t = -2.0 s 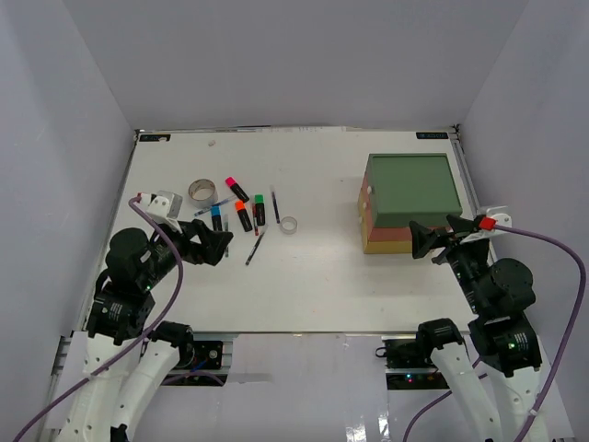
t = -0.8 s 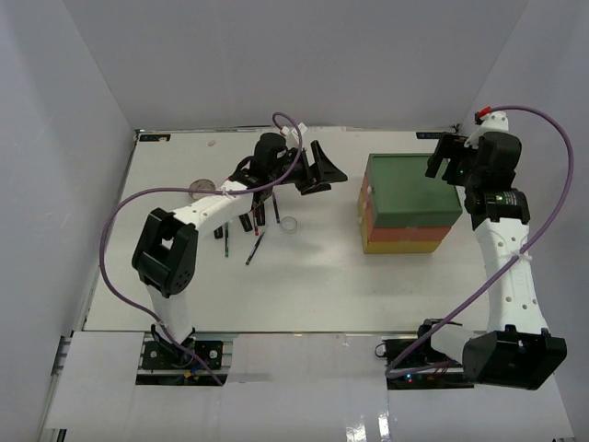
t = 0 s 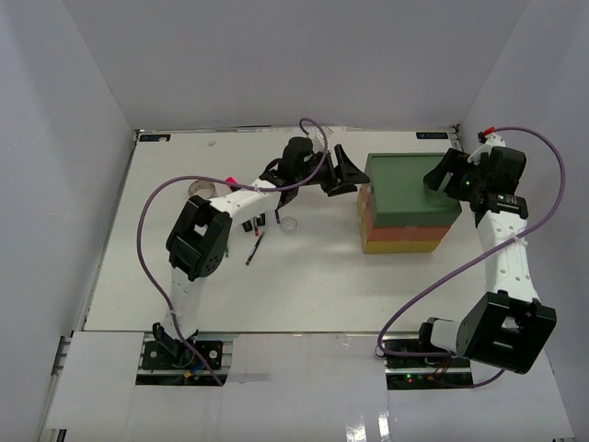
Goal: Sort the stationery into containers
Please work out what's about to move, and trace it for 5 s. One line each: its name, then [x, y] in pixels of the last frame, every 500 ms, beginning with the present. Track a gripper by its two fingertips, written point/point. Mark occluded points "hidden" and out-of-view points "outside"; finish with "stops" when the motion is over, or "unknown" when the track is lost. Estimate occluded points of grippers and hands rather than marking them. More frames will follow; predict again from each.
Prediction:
green drawer: [407, 192] [404, 191] [402, 192] [402, 192] [402, 192] [401, 192] [395, 192] stops
robot's left gripper: [358, 189]/[369, 180] [362, 188]/[369, 182] [362, 192]/[367, 187] [364, 195]/[369, 190] [365, 194]/[367, 191] [362, 194]/[364, 191] [351, 194]/[351, 194] [343, 200]/[343, 200] [336, 202]/[339, 199] [346, 179]/[358, 170] [345, 172]/[368, 166]

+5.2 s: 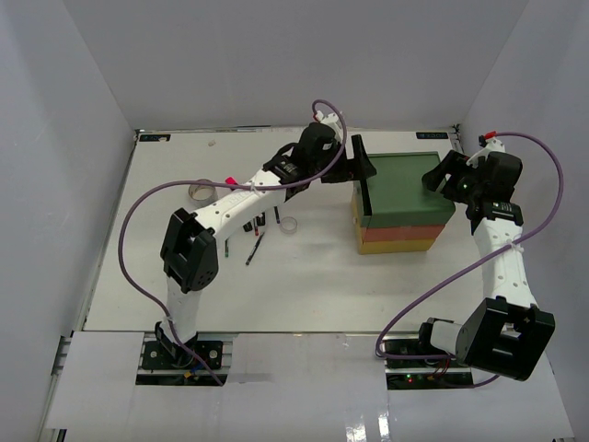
robot's left gripper: [348, 174]/[374, 172] [350, 180]/[372, 180] [345, 177]/[368, 177] [348, 176]/[359, 176] [346, 177]/[360, 176] [346, 176]/[361, 176] [349, 177]/[361, 177] [354, 177]/[358, 177] [348, 176]/[349, 176] [343, 171]/[357, 171] [347, 173]/[363, 173]

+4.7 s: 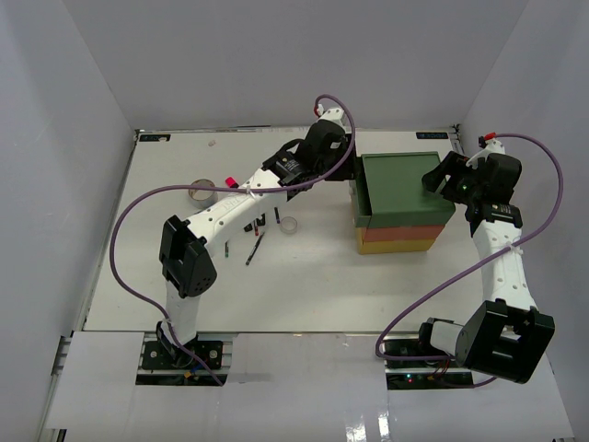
green drawer: [390, 192] [390, 192] [388, 192] [382, 192] [374, 192] [368, 193] stops
robot's left gripper: [344, 169]/[359, 168] [349, 178]/[364, 179] [349, 179]/[355, 180] [344, 179]/[347, 179] [336, 180]/[339, 180] [327, 182]/[335, 183] [316, 177]/[346, 179] [241, 185]/[273, 184] [232, 242]/[259, 245] [241, 245]/[259, 248] [253, 250]/[264, 252]
robot's right gripper: [425, 177]/[447, 185] [425, 177]/[446, 185] [425, 177]/[447, 185] [425, 177]/[446, 185] [425, 177]/[446, 185] [426, 177]/[447, 185] [427, 179]/[453, 187] [435, 160]/[469, 161] [407, 197]/[442, 185] [401, 212]/[434, 200] [399, 217]/[431, 204]

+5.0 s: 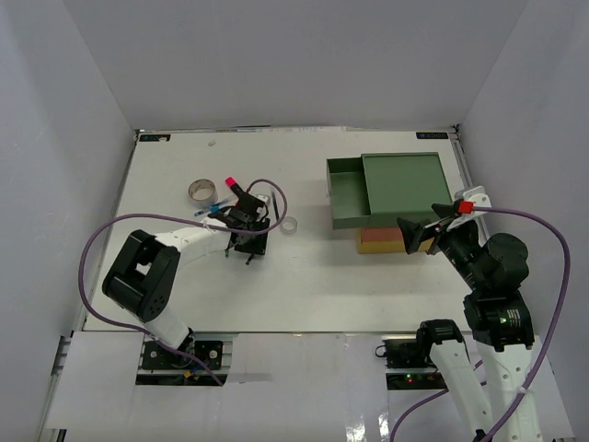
black pen: [257, 245] [266, 252] [308, 196] [337, 179] [353, 192] [364, 193] stops
dark purple pen: [275, 204] [275, 204] [275, 204] [275, 204] [275, 204] [275, 204] [275, 204] [278, 203] [294, 164] [334, 164] [351, 192]
robot's left gripper: [253, 250]/[264, 252] [262, 257]/[263, 258] [291, 185]/[292, 184] [343, 184]/[345, 183] [324, 180]/[348, 175] [259, 179]/[282, 171] [268, 209]/[283, 206] [276, 205]/[277, 204] [290, 172]/[291, 172] [340, 166]/[342, 165] [326, 170]/[345, 165]

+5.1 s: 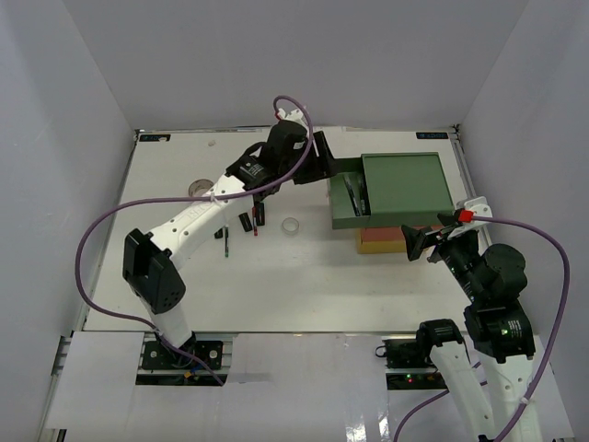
green pen: [226, 236] [226, 236] [226, 236] [226, 236] [266, 216] [316, 191] [350, 191] [352, 196] stops
robot's left gripper: [318, 172]/[338, 167] [240, 215]/[253, 211] [217, 245]/[230, 241] [224, 246]/[231, 244] [234, 240]/[236, 240] [308, 180]/[309, 180] [342, 193]/[356, 190] [279, 189]/[299, 185] [248, 238]/[259, 236] [251, 237]/[260, 235] [253, 229]/[258, 228]

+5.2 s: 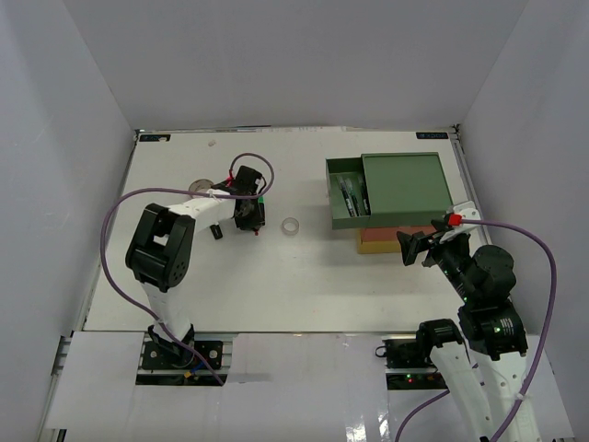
red pen: [254, 217] [259, 198] [321, 173] [335, 180] [332, 197] stops
blue pen: hidden hidden hidden hidden [214, 206] [214, 206] [214, 206] [214, 207] [214, 205] [233, 192] [287, 166]
robot's left gripper: [255, 228]/[256, 228] [254, 220]/[256, 220] [326, 185]/[328, 184] [335, 193]/[353, 190] [224, 175]/[249, 172] [210, 206]/[226, 208] [209, 203]/[223, 205] [212, 203]/[221, 205] [216, 204]/[217, 204] [221, 183]/[222, 183] [316, 163]/[317, 163]
robot's right gripper: [398, 231]/[431, 220] [398, 231]/[431, 220] [398, 231]/[430, 220] [398, 231]/[431, 220] [396, 232]/[429, 219] [386, 239]/[415, 223] [382, 242]/[410, 225] [381, 242]/[410, 225] [381, 242]/[409, 225] [381, 242]/[409, 225] [386, 233]/[416, 218]

